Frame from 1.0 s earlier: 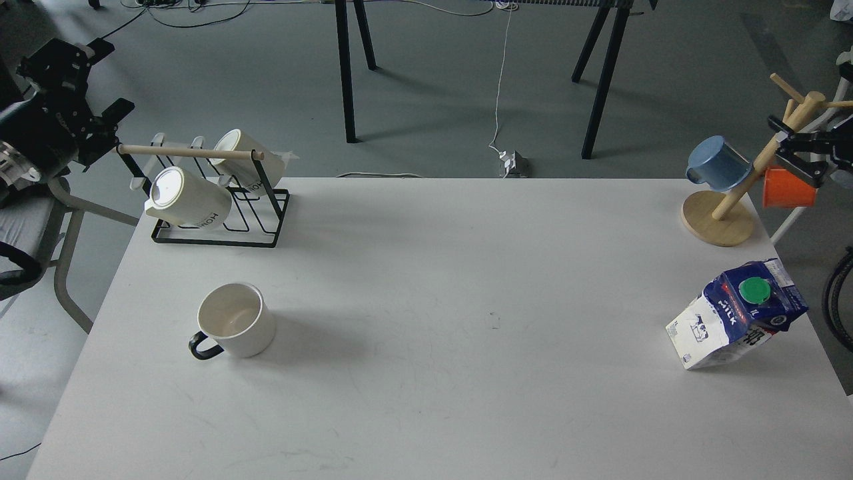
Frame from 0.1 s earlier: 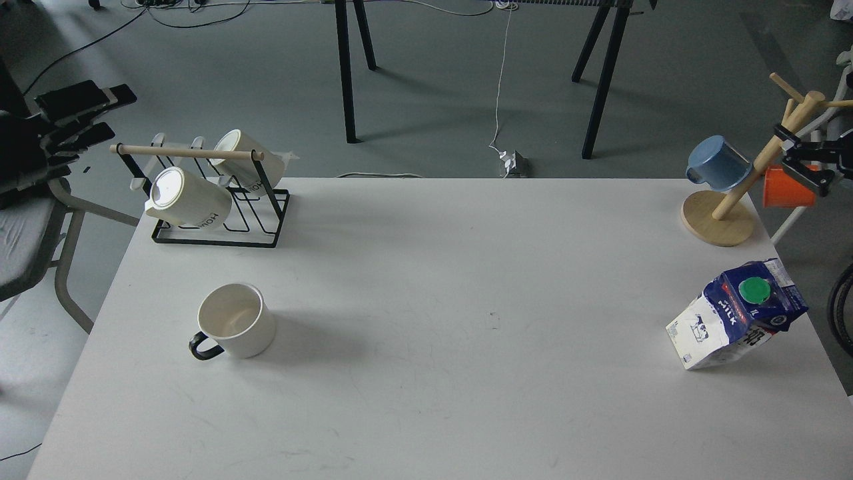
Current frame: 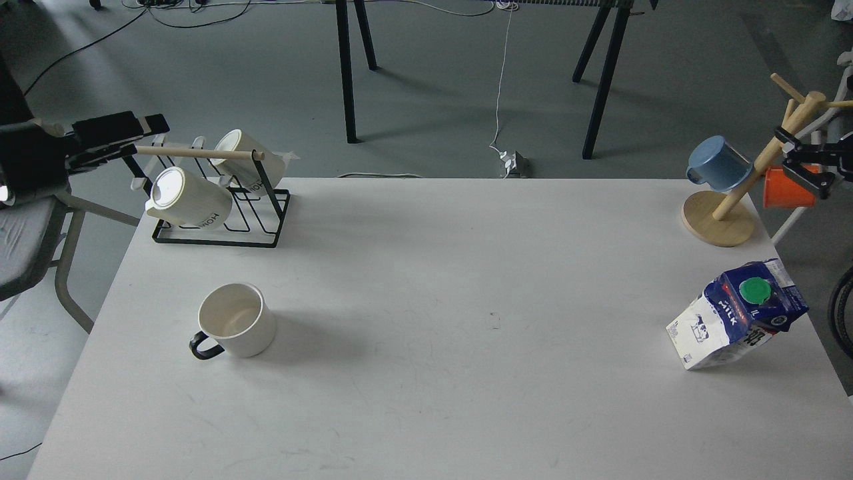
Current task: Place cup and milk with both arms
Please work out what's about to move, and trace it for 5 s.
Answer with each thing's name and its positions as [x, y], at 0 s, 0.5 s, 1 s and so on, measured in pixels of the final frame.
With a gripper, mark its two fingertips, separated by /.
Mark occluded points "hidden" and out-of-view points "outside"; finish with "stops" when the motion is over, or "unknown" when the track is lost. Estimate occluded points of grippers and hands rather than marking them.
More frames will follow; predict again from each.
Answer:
white mug with black handle: [235, 321] [235, 321] [235, 321] [250, 310] [266, 299] [317, 284] [448, 304] [462, 338] [446, 348] stops
robot's left gripper: [164, 133]/[133, 154] [239, 274]/[199, 262] [244, 305]/[205, 296] [243, 317]/[218, 311] [234, 303]/[234, 303] [299, 240]/[299, 240] [441, 287]/[441, 287] [452, 315]/[448, 312] [442, 328]/[420, 313] [349, 98]/[339, 129] [166, 51]/[196, 98]
robot's right gripper: [844, 94]/[778, 138] [842, 111]/[779, 153] [841, 115]/[778, 157] [841, 130]/[779, 171] [843, 134]/[781, 175] outside/[811, 165] outside/[842, 157] outside/[840, 169] outside/[839, 172] outside outside

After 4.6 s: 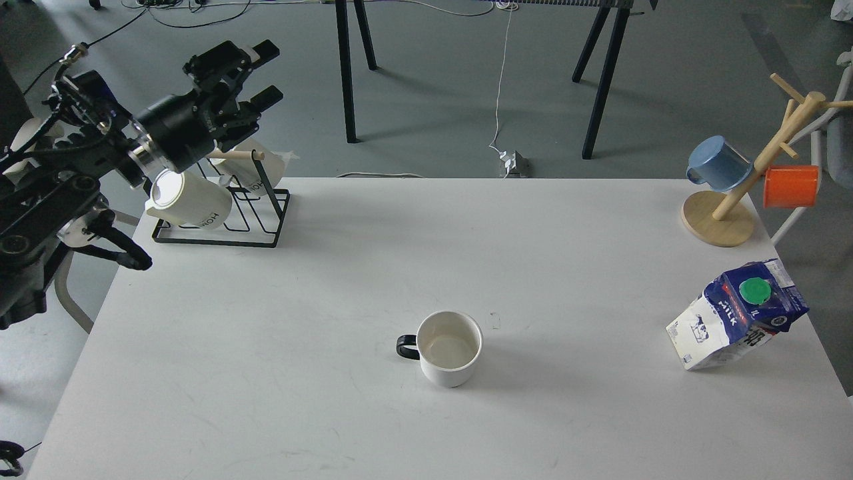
blue and white milk carton: [734, 315] [734, 315] [733, 314] [725, 311] [717, 308] [712, 305] [701, 303] [643, 297] [561, 297] [522, 317] [512, 319]
robot's left gripper: [265, 55]/[272, 98] [166, 52]/[196, 100] [173, 64]/[201, 111] [180, 85]/[206, 130] [180, 91]/[207, 135] [184, 100]/[209, 145] [191, 104]/[216, 148] [190, 107]/[215, 152] [187, 117]/[211, 161] [190, 121]/[214, 164] [190, 113]/[215, 158]
robot's right gripper: outside outside [809, 394]/[758, 411] [779, 334]/[730, 355] [736, 315]/[690, 338] [721, 306]/[675, 330] [690, 301]/[671, 310] [657, 294]/[640, 304] [532, 305]/[518, 320] [528, 316]/[495, 358] [575, 353]/[540, 397]

